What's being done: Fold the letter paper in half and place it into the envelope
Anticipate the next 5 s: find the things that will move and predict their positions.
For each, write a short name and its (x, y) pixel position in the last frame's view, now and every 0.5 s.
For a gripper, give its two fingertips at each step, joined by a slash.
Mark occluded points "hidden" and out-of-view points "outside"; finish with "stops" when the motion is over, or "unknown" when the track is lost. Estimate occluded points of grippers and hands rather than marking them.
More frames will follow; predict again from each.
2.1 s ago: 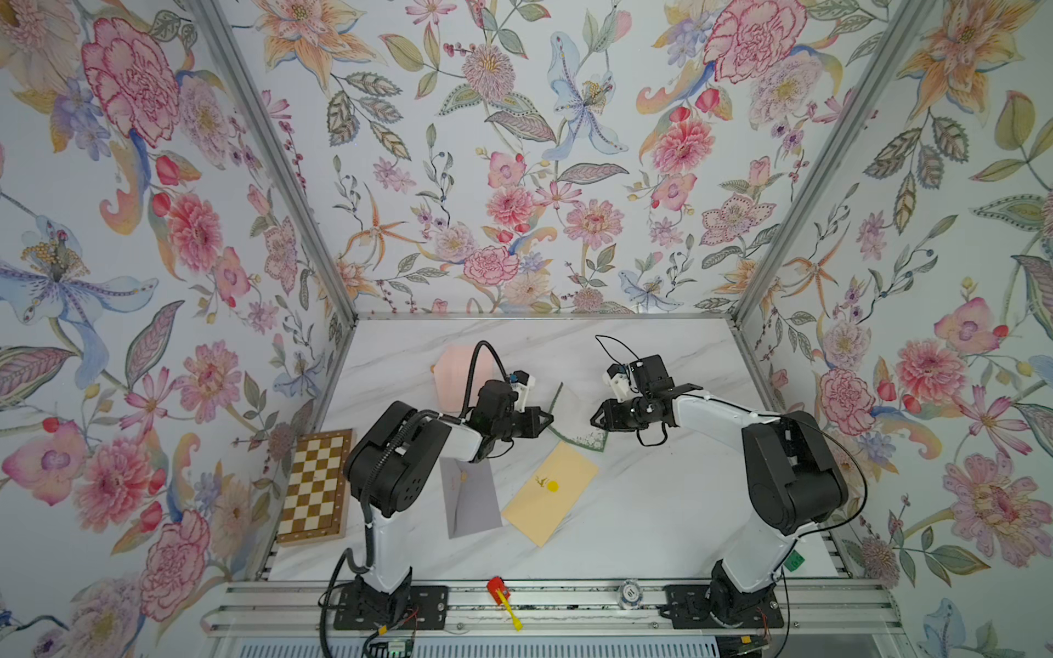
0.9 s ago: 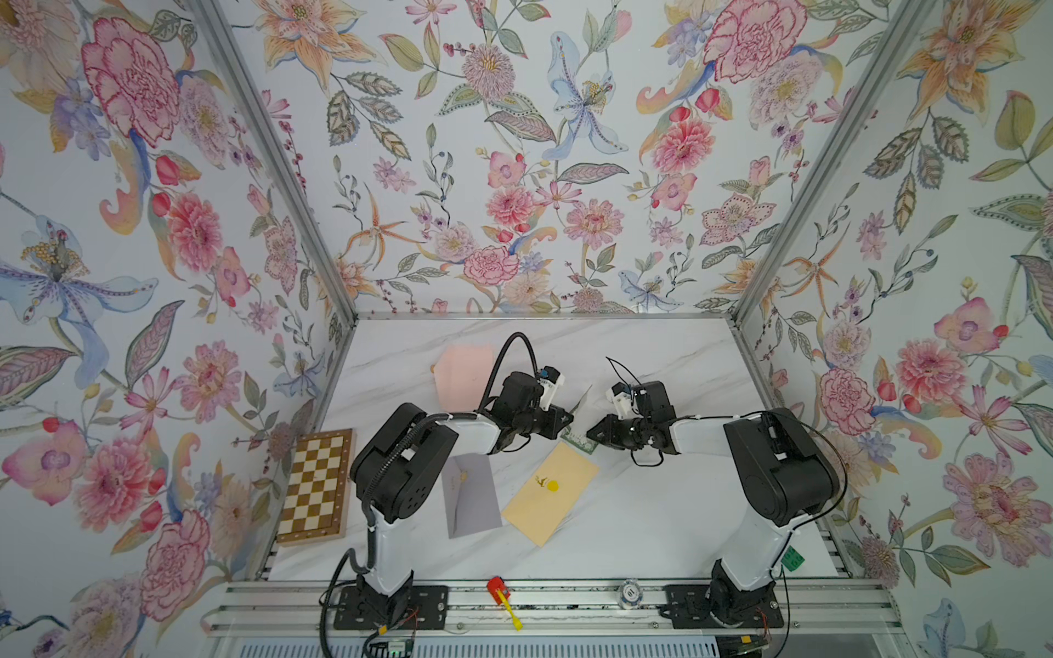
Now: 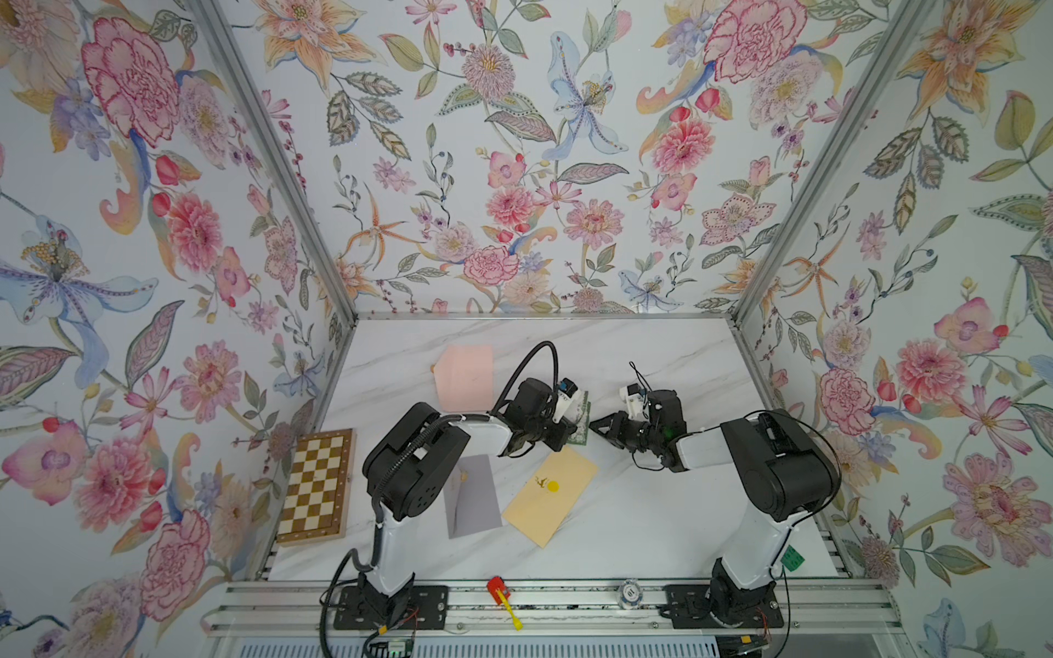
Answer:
white floral letter paper: (586, 418) (586, 419) (592, 422) (599, 425) (604, 428) stops
left gripper: (576, 428)/(574, 433) (581, 429)/(579, 434) (584, 434)/(582, 439) (588, 439)/(585, 444) (591, 443)/(587, 447) stops
right gripper: (589, 423)/(589, 428) (619, 396)/(620, 401) (616, 399)/(619, 404) (614, 402)/(617, 407) (609, 405)/(612, 410) (601, 416)/(604, 421) (607, 416)/(610, 421) (618, 413)/(620, 418) (633, 409)/(635, 414) (629, 422)/(629, 427) (624, 426)/(624, 431)

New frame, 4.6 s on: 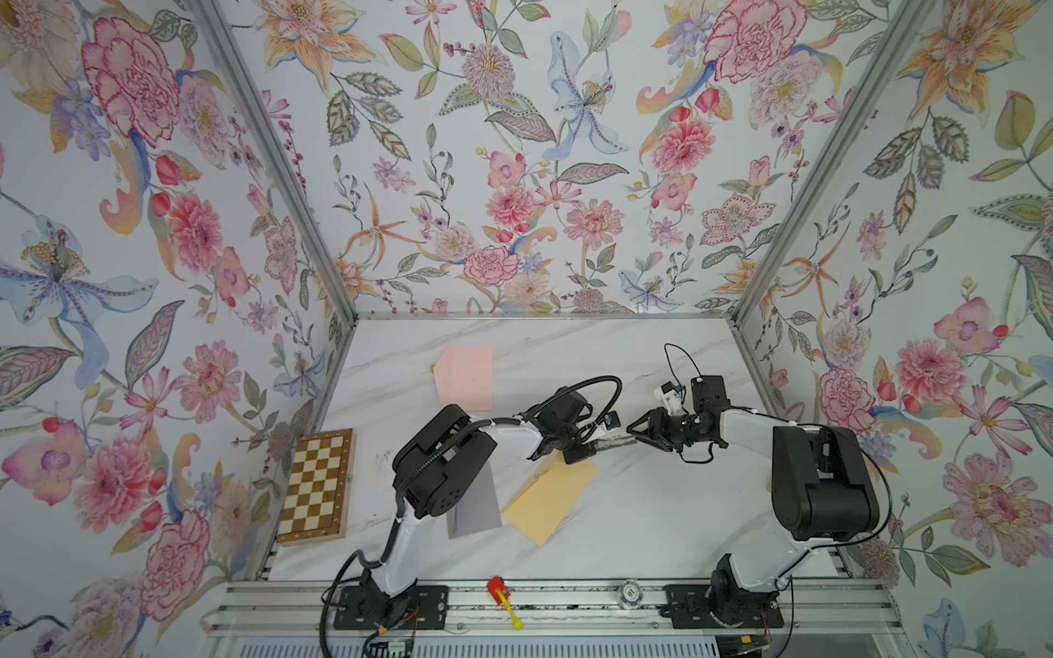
white floral letter paper: (609, 433) (608, 433) (606, 434) (602, 436) (597, 432) (597, 430) (597, 428) (596, 426) (595, 426) (596, 417) (603, 389)
left gripper: (596, 446)/(592, 451) (595, 446)/(591, 451) (592, 448)/(588, 453) (585, 441)/(582, 446) (580, 419)/(578, 424) (582, 422)/(580, 427) (586, 428)/(585, 433) (587, 432)/(586, 437) (585, 434)/(584, 439) (586, 424)/(584, 429) (591, 400)/(590, 405)
right gripper: (627, 426)/(627, 431) (623, 426)/(624, 431) (620, 428)/(621, 433) (618, 432)/(619, 436) (614, 429)/(616, 434) (611, 428)/(614, 433) (610, 425)/(614, 430) (610, 423)/(614, 428) (609, 422)/(613, 428) (619, 408)/(626, 422) (624, 393)/(633, 406)

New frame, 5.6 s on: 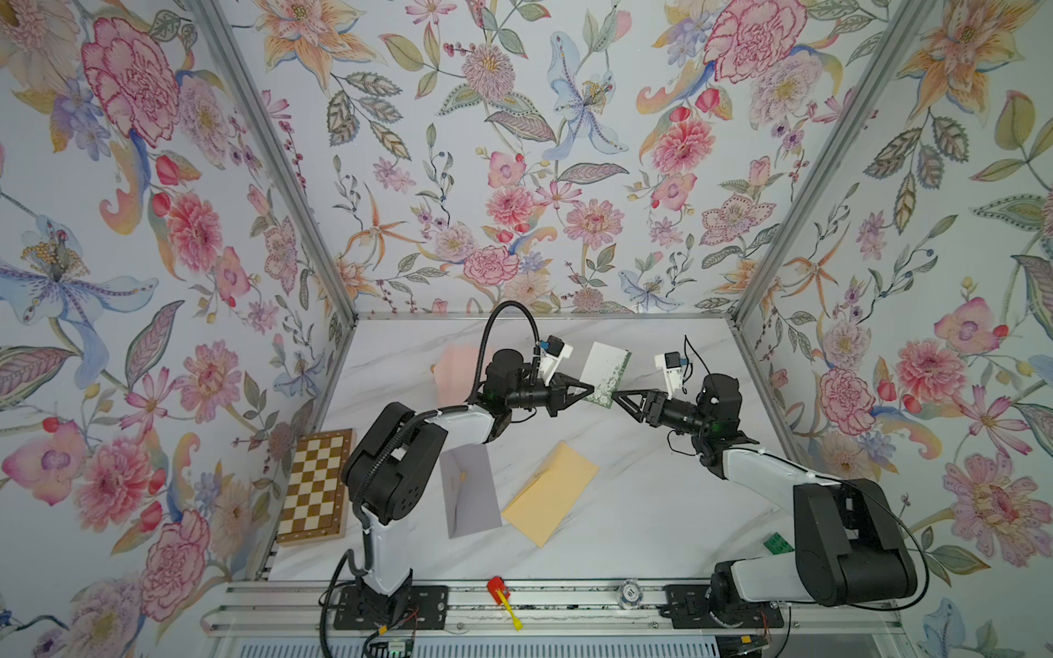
white floral letter paper: (604, 373) (604, 373) (604, 373) (602, 376) (601, 379) (596, 382) (589, 385) (586, 386) stops
left gripper: (594, 387)/(594, 392) (594, 386)/(594, 392) (594, 385)/(594, 392) (551, 373)/(549, 389) (509, 362)/(503, 386) (473, 364)/(469, 389) (441, 377)/(441, 396) (441, 377)/(440, 395) (445, 380)/(443, 396) (450, 380)/(447, 394) (452, 379)/(450, 389)
right gripper: (612, 392)/(620, 401) (605, 385)/(609, 393) (601, 385)/(602, 390) (601, 388)/(603, 393) (602, 390)/(604, 395) (599, 393)/(600, 398) (592, 396)/(594, 401) stops

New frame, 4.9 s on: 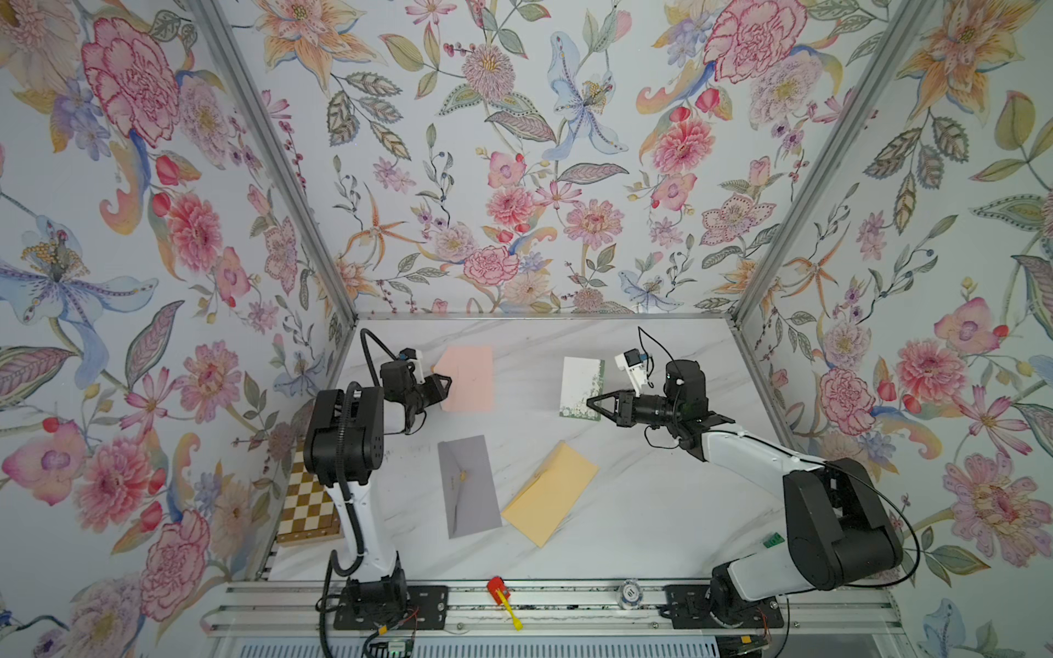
white floral letter paper: (581, 390) (581, 390) (582, 382) (584, 372) (579, 388) (559, 401) (559, 406) stops
pink envelope: (467, 378) (469, 378) (472, 377) (492, 360) (520, 413) (529, 421) stops
left gripper: (452, 378)/(449, 390) (452, 380)/(451, 387) (456, 373)/(454, 380) (489, 347)/(485, 352) (513, 390)/(510, 393) (526, 400)/(523, 404) (533, 401)/(530, 406) stops
right gripper: (586, 400)/(587, 405) (586, 400)/(587, 405) (587, 392)/(589, 396) (596, 378)/(599, 383) (596, 387)/(597, 392) (578, 397)/(580, 402) (573, 401)/(574, 406) stops

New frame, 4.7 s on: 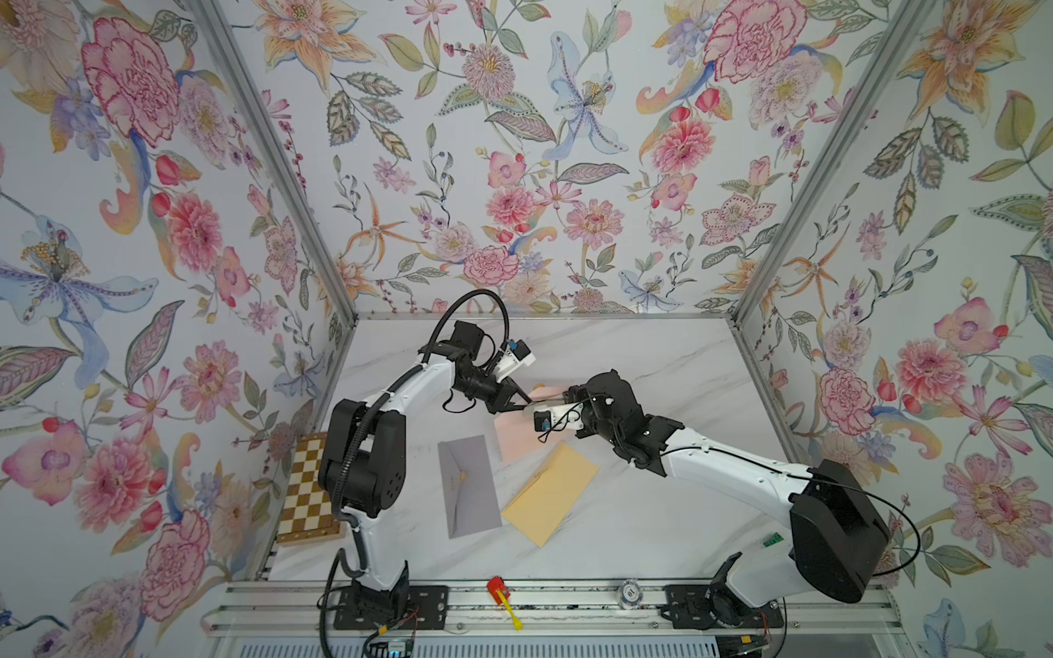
pink envelope: (536, 423) (536, 421) (541, 423) (543, 425) (544, 427) (546, 429) (548, 430) (550, 432) (550, 438) (548, 451) (543, 466)
left gripper: (533, 403)/(530, 408) (536, 405)/(533, 410) (543, 408)/(540, 413) (546, 412)/(543, 417) (547, 414)/(544, 419) (548, 415)/(545, 419) (548, 415)/(545, 419) (547, 416)/(544, 421) (544, 424)/(541, 429) (540, 436)/(537, 441) (537, 443)/(534, 448)
right gripper: (566, 398)/(568, 403) (571, 398)/(573, 406) (571, 405)/(573, 415) (570, 406)/(571, 416) (566, 411)/(568, 423) (566, 412)/(568, 431) (568, 412)/(571, 440) (571, 415)/(574, 451) (578, 433)/(570, 466) (580, 443)/(568, 472) (565, 464)/(557, 477)

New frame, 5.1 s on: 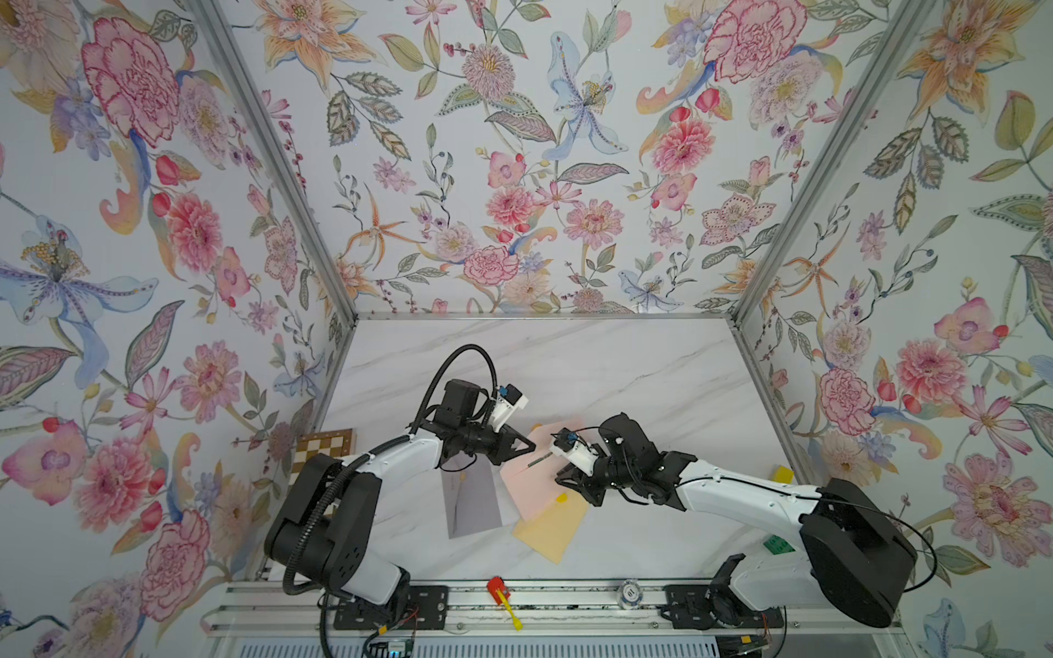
left gripper: (536, 444)/(533, 449) (533, 447)/(530, 452) (525, 446)/(522, 452) (505, 432)/(501, 440) (504, 423)/(500, 430) (526, 439)/(523, 444) (533, 452)/(530, 458) stops
right gripper: (561, 469)/(555, 479) (556, 485)/(551, 492) (550, 484)/(548, 490) (548, 484)/(546, 489) (547, 484)/(545, 489) (546, 484)/(545, 489) (545, 484)/(544, 489) (546, 484)/(544, 489) (544, 474)/(544, 479) (539, 460)/(539, 465) (539, 460)/(539, 465)

